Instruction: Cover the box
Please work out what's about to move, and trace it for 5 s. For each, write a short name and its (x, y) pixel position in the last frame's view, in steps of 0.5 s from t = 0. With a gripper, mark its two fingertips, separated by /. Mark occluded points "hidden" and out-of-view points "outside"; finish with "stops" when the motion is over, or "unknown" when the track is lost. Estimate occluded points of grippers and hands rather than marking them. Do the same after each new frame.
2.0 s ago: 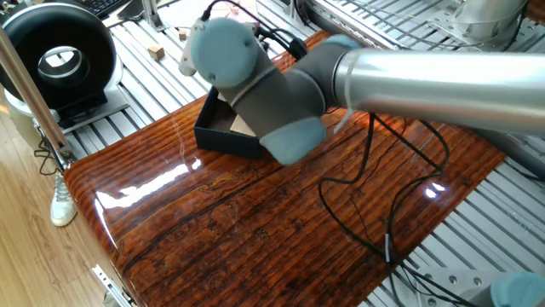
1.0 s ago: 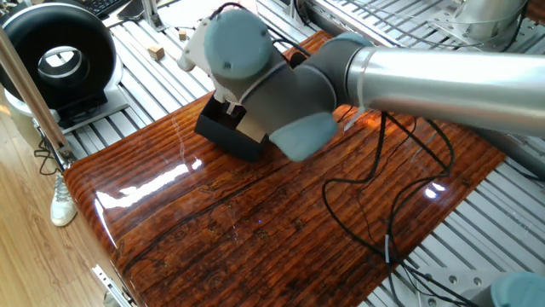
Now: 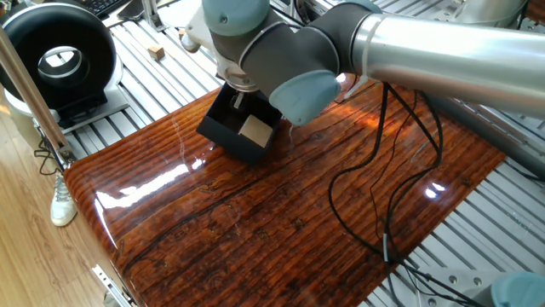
light wooden block: (255, 133) (254, 133) (245, 133) stops
gripper: (245, 113)/(259, 90) (248, 114)/(261, 91) (249, 115)/(262, 92) (250, 117)/(262, 95) (249, 114)/(258, 94) (244, 97)/(250, 75) (238, 92)/(243, 70) (242, 99)/(248, 78) (245, 108)/(251, 88) stops

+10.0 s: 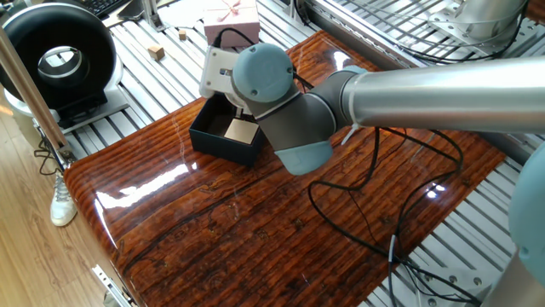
gripper: (239, 99)/(242, 85) (242, 96)/(245, 81) (244, 94)/(247, 74) (240, 99)/(244, 73) (239, 101)/(243, 75) (240, 102)/(244, 77) (242, 101)/(246, 80) stops

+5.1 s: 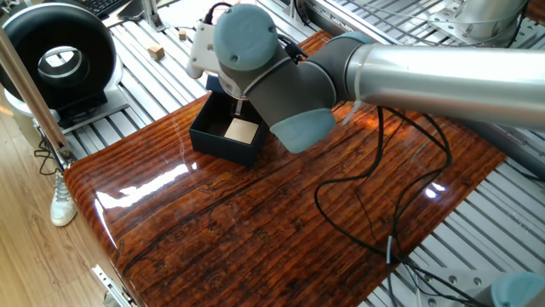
gripper: (244, 100)/(248, 84) (245, 100)/(250, 84) (249, 103)/(254, 88) (253, 100)/(257, 86) (257, 86)/(259, 71) (258, 74)/(258, 59) (256, 71)/(256, 56) (262, 83)/(264, 69) (256, 89)/(259, 75) (241, 90)/(245, 75) (238, 94)/(242, 80)

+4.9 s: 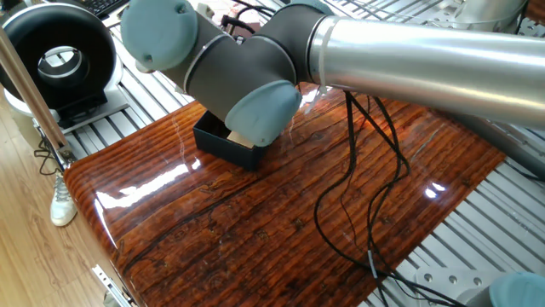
dark blue open box: (237, 131) (238, 132) (240, 134) (240, 134) (240, 134) (236, 154) stops
light wooden block: (244, 136) (245, 137) (247, 140) (247, 140) (247, 140) (241, 159) (238, 164) stops
gripper: (237, 93)/(241, 79) (247, 97)/(251, 83) (248, 101)/(253, 88) (245, 110)/(251, 97) (242, 115)/(249, 102) (235, 126)/(244, 111) (223, 142)/(239, 123) (226, 136)/(233, 127) (238, 104)/(238, 103) (251, 91)/(251, 91) (256, 84)/(256, 84)

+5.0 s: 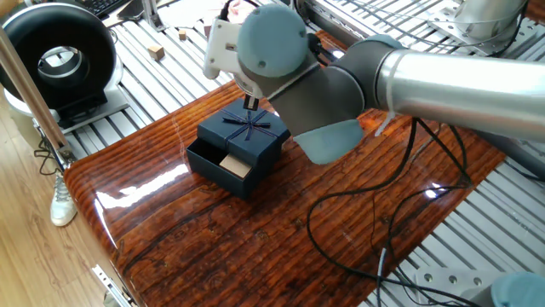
gripper: (255, 83)/(255, 83) (253, 82)/(253, 81) (274, 95)/(275, 94) (282, 92)/(282, 92) (279, 94)/(279, 94) (276, 97)/(276, 97) (275, 98)/(275, 97) (271, 101)/(271, 101) (270, 106)/(271, 106) (270, 113)/(270, 112) (269, 117)/(270, 117)

